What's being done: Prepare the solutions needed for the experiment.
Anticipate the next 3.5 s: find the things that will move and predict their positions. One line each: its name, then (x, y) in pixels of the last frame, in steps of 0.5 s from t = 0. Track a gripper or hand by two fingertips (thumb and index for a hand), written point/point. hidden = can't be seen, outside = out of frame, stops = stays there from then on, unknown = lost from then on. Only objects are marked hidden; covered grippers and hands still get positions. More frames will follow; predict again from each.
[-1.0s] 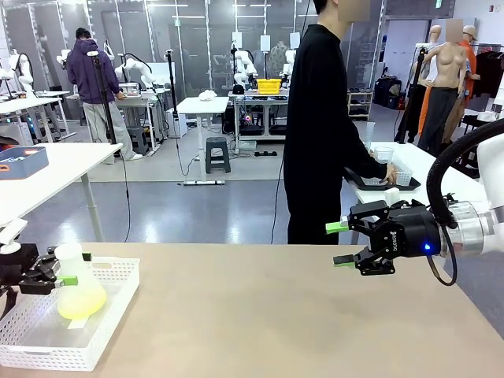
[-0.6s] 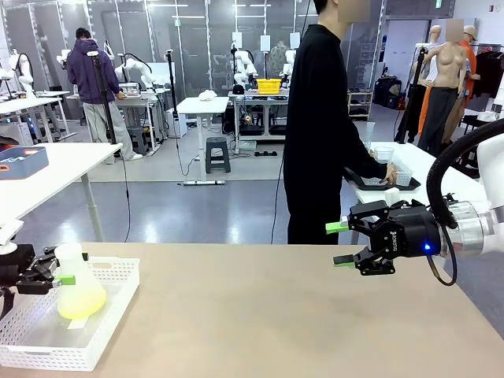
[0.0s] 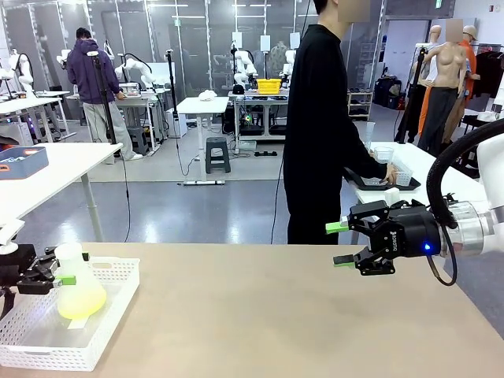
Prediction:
hand on the left: outside outside outside (5, 149)/(11, 148) (15, 147)/(23, 146) (17, 147)/(26, 146) outside outside
robot's left gripper: (75, 282)/(88, 258) (72, 281)/(84, 258) (37, 271)/(50, 247) outside/(19, 254) outside/(11, 258) outside/(12, 262) outside/(11, 282) outside/(18, 276)

